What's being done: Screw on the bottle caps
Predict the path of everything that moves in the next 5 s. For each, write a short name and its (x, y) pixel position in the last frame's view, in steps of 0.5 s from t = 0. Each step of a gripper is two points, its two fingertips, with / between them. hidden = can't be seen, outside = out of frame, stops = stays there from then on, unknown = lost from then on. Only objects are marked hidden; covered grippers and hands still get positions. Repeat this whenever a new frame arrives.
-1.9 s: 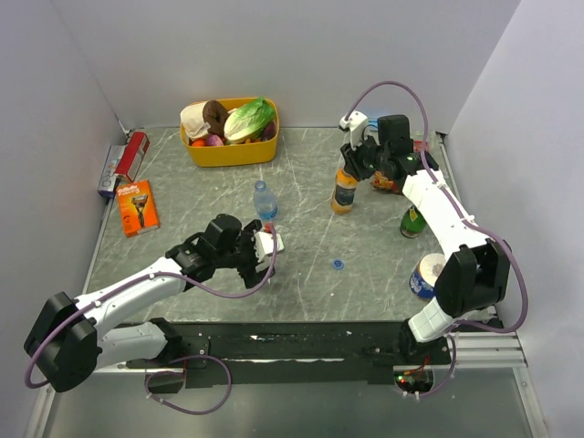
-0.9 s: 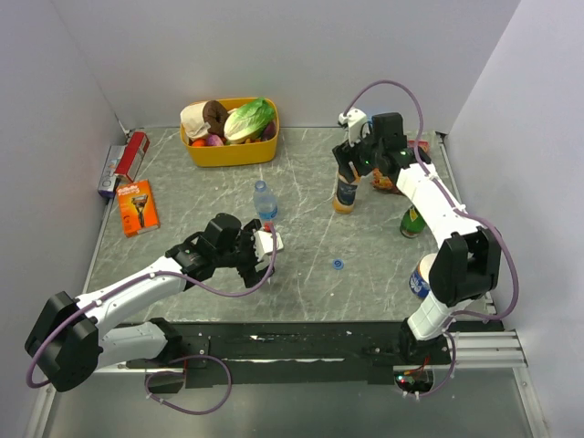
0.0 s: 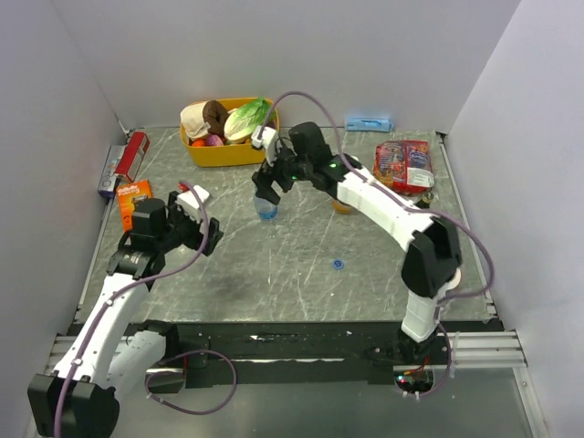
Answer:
clear plastic water bottle: (265, 202) (265, 202) (258, 196) (255, 207) (255, 216) (255, 217) (255, 218) (252, 224) (247, 228) (243, 229) (242, 228)
robot's left gripper: (198, 215)/(223, 233) (196, 217)/(221, 233) (215, 223)/(236, 242) (237, 215)/(255, 234) (250, 215)/(265, 234) (257, 216)/(268, 234) (261, 221)/(268, 234) (256, 225)/(263, 240) (248, 235)/(256, 250) (245, 235)/(253, 250) (244, 236)/(252, 250)
robot's right gripper: (257, 194)/(270, 169) (252, 193)/(260, 182) (250, 188)/(254, 181) (247, 192)/(251, 184) (245, 199)/(249, 191) (244, 199)/(247, 191) (244, 200)/(248, 193) (308, 202)/(310, 179) (342, 280)/(333, 262) (338, 272)/(331, 257) (339, 270)/(333, 259)

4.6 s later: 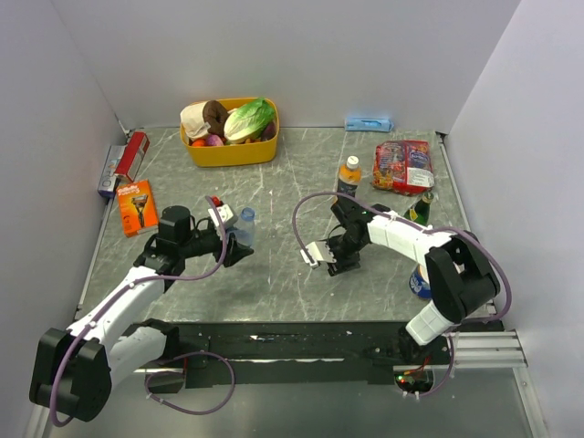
clear plastic water bottle: (243, 229) (242, 228) (242, 227) (242, 229) (260, 257) (263, 256) (241, 230) (196, 191) (174, 186) stops
blue bottle cap: hidden hidden hidden hidden (316, 221) hidden (247, 214) (244, 214) (244, 214) hidden hidden
robot's left gripper: (244, 235)/(253, 250) (243, 236)/(252, 250) (244, 234)/(252, 249) (244, 237)/(252, 251) (258, 257)/(262, 274) (267, 261)/(268, 280) (246, 238)/(254, 254) (190, 202)/(208, 206) (173, 201)/(192, 202) (178, 203)/(196, 205) (180, 203)/(197, 204)
robot's right gripper: (339, 272)/(332, 257) (339, 269)/(333, 258) (339, 267)/(334, 257) (338, 266)/(335, 258) (319, 230)/(316, 221) (295, 247)/(292, 240) (287, 236)/(285, 229) (266, 211)/(268, 200) (240, 220)/(246, 201) (238, 218)/(248, 203) (240, 218)/(250, 206)

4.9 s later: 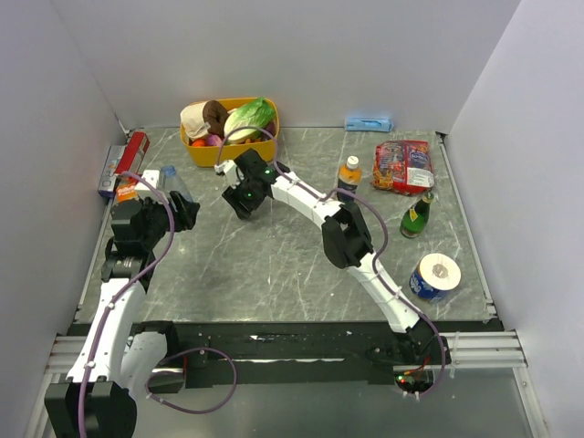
clear plastic water bottle: (177, 187) (177, 186) (178, 186) (183, 189) (223, 209) (259, 237) (265, 243) (270, 249) (267, 251) stops
blue bottle cap: hidden hidden hidden hidden hidden (292, 198) (286, 219) (281, 239) (277, 242) stops
robot's left gripper: (180, 203)/(197, 204) (179, 201)/(197, 202) (180, 202)/(197, 202) (182, 202)/(199, 203) (213, 214)/(226, 223) (272, 239)/(276, 258) (281, 241)/(283, 260) (279, 243)/(282, 262) (277, 246)/(279, 266) stops
robot's right gripper: (240, 217)/(250, 206) (239, 218)/(247, 208) (238, 219)/(245, 209) (241, 216)/(245, 210) (268, 207)/(272, 201) (291, 211)/(291, 200) (289, 241)/(286, 229) (281, 244)/(278, 233) stops

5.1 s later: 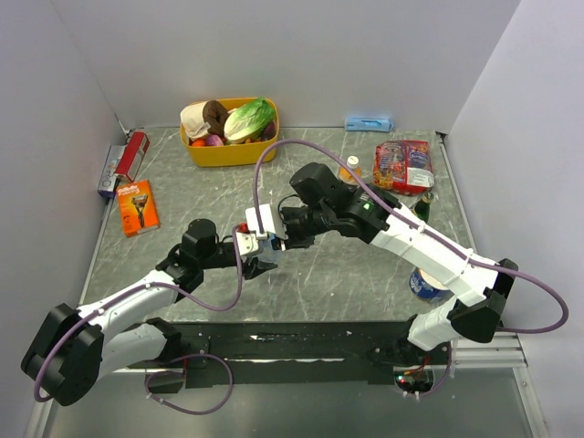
blue bottle cap: (275, 243) (275, 242) hidden hidden (276, 242) (276, 251) hidden hidden hidden (274, 245) (269, 231)
robot's left gripper: (274, 246)/(277, 265) (274, 245)/(278, 264) (275, 244)/(278, 263) (276, 245)/(279, 265) (275, 247)/(279, 267) (276, 252)/(278, 272) (278, 252)/(279, 271) (278, 250)/(279, 270) (277, 252)/(278, 272) (271, 248)/(275, 266) (263, 239)/(272, 254)
robot's right gripper: (278, 243)/(276, 232) (279, 244)/(276, 230) (276, 247)/(273, 228) (278, 260)/(272, 224) (292, 257)/(285, 224) (297, 258)/(283, 231) (292, 259)/(277, 240) (288, 257)/(276, 244) (284, 255)/(277, 246) (278, 250)/(275, 240) (270, 233)/(272, 225)

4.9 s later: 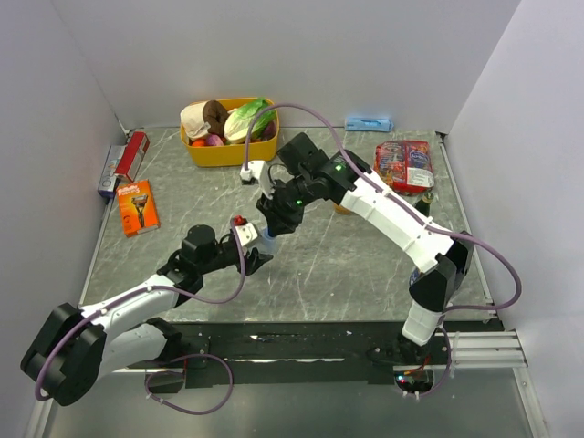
clear plastic water bottle: (264, 245) (265, 238) (271, 248) (272, 253) (272, 253) (269, 235) (268, 227) (273, 252) (276, 252) (274, 245) (270, 229)
blue bottle cap: (269, 233) (271, 224) (281, 238) hidden hidden hidden (276, 215) (286, 247) (288, 249) (287, 245) hidden
robot's left gripper: (264, 239)/(272, 254) (264, 238)/(273, 252) (273, 245)/(277, 263) (276, 248)/(277, 266) (277, 246)/(277, 265) (267, 227)/(276, 243) (258, 225)/(269, 240) (272, 248)/(273, 267) (276, 247)/(276, 266) (273, 245)/(275, 264) (266, 227)/(276, 242)
robot's right gripper: (270, 235)/(272, 227) (271, 217)/(278, 204) (302, 256)/(294, 229) (288, 252)/(277, 230) (285, 253)/(278, 240) (273, 225)/(274, 214) (269, 202)/(278, 189) (298, 261)/(288, 231) (290, 254)/(283, 237) (286, 248)/(282, 236) (274, 218)/(278, 210)

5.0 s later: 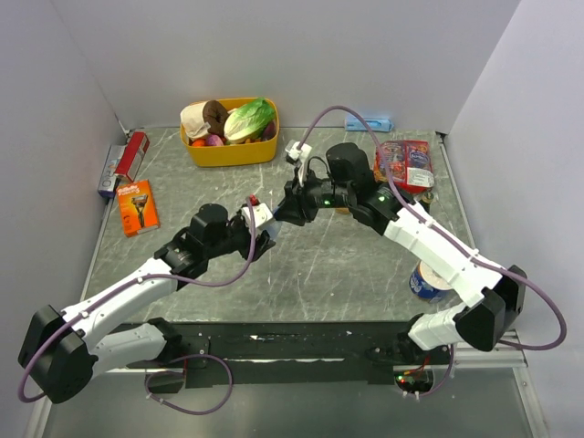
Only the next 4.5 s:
clear plastic water bottle: (270, 228) (270, 225) (283, 224) (308, 224) (334, 227) stops
robot's left gripper: (266, 226)/(275, 242) (269, 227)/(279, 240) (272, 229)/(283, 241) (274, 215)/(292, 238) (267, 233)/(281, 260) (260, 237)/(274, 263) (257, 233)/(272, 258) (258, 234)/(273, 258) (259, 230)/(273, 255) (248, 216)/(266, 239)
robot's right gripper: (273, 217)/(277, 209) (268, 209)/(273, 202) (267, 208)/(272, 201) (294, 208)/(299, 201) (333, 215)/(338, 206) (333, 209)/(339, 201) (331, 210)/(337, 203) (328, 215)/(341, 200) (325, 214)/(343, 193) (330, 199)/(353, 181)

